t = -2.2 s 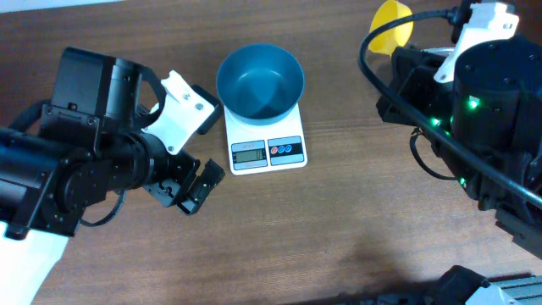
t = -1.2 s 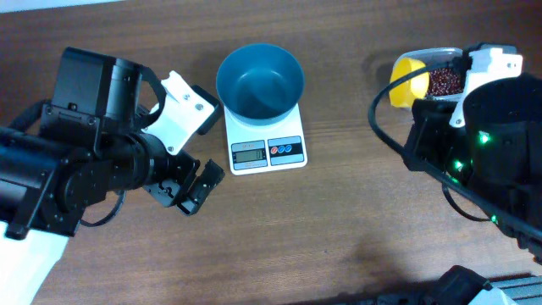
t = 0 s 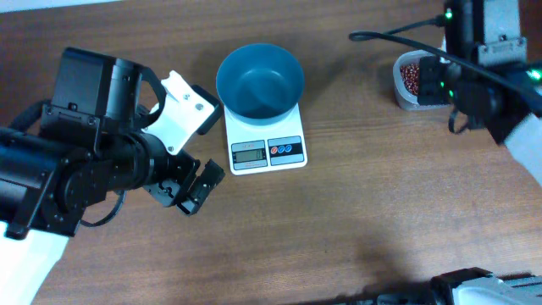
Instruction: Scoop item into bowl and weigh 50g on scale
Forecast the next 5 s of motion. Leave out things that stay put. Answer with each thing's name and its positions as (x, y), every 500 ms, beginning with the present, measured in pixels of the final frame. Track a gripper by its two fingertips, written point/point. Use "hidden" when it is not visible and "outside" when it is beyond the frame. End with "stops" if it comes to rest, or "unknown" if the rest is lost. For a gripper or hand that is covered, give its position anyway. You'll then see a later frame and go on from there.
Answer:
yellow measuring scoop: hidden hidden hidden hidden hidden (434, 81) (440, 79) (443, 74) (423, 63) (384, 54) (325, 48)
right gripper: (442, 75)/(440, 81) (434, 69)/(432, 76) (425, 71)/(423, 78) (428, 74)/(427, 80) (436, 79)/(435, 85) (447, 82)/(445, 88) (457, 79)/(456, 85) (462, 75)/(461, 80) (447, 65)/(445, 71) (411, 56)/(410, 62) (353, 49)/(351, 55)

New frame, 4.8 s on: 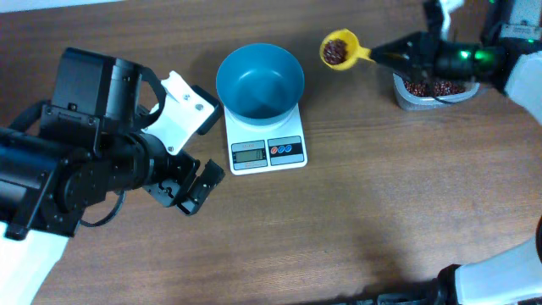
yellow measuring scoop: (344, 50) (296, 44) (285, 49) (273, 54) (274, 52) (276, 50) stops
right gripper: (372, 52)/(370, 58) (325, 45)/(324, 52) (313, 51)/(312, 57) (301, 57)/(300, 63) (301, 55)/(301, 61) stops

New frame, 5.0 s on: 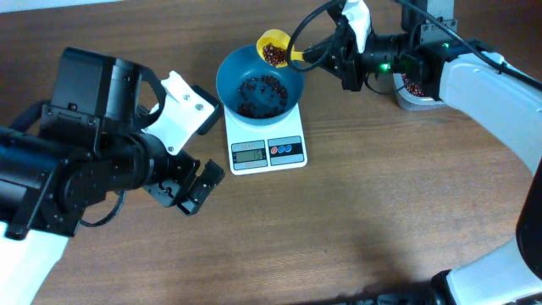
yellow measuring scoop: (278, 49) (276, 49) (275, 49) (272, 48) (274, 48) (274, 48) (275, 49) (276, 52) (273, 55) (271, 58) (269, 59)
right gripper: (304, 53)/(303, 59) (303, 53)/(302, 59) (302, 53)/(301, 60) (299, 53)/(299, 59) (301, 52)/(300, 59) (302, 52)/(301, 59) (302, 53)/(301, 60) (301, 56)/(300, 62) (298, 58)/(297, 65) (295, 61)/(294, 67) (292, 62)/(291, 68)

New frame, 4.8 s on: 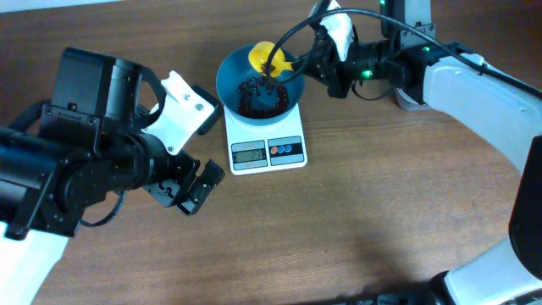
yellow measuring scoop: (269, 59) (268, 58) (271, 55) (272, 52) (273, 50) (275, 50) (295, 37) (395, 11) (450, 41) hidden hidden
right gripper: (293, 63)/(292, 69) (290, 61)/(290, 68) (291, 58)/(290, 65) (293, 57)/(292, 64) (292, 56)/(291, 62) (294, 56)/(293, 62) (312, 43)/(311, 50) (409, 18)/(407, 25) (460, 55)/(457, 62) (452, 71)/(450, 78) (453, 70)/(451, 77)

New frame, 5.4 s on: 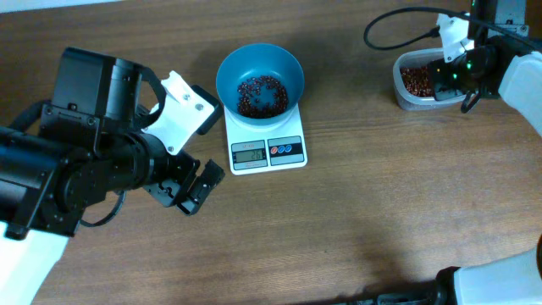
yellow measuring scoop: hidden (425, 71) (421, 73) (441, 70) (440, 55) (394, 13) (315, 17) (269, 44) (268, 49) stops
right gripper: (447, 73)/(445, 80) (439, 71)/(437, 78) (435, 72)/(434, 78) (456, 70)/(455, 77) (458, 58)/(456, 65) (418, 18)/(416, 25) (340, 21)/(339, 27) (297, 48)/(296, 55) (296, 53)/(295, 59) stops

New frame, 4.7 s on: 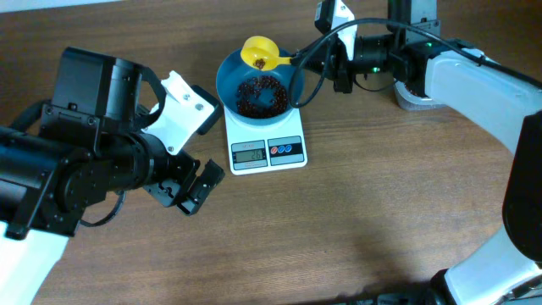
yellow measuring scoop: (263, 54) (271, 40) (327, 19) (429, 32) (437, 70) (431, 79) (437, 79) (452, 71) (454, 66) (452, 69) (451, 72)
right gripper: (291, 58)/(290, 64) (298, 45)/(298, 52) (352, 26)/(350, 33) (444, 36)/(442, 43) (449, 69)/(447, 76) (445, 76)/(443, 83) (451, 77)/(449, 84) (465, 71)/(463, 78) (468, 67)/(466, 73) (467, 69)/(465, 76) (466, 72)/(464, 79)

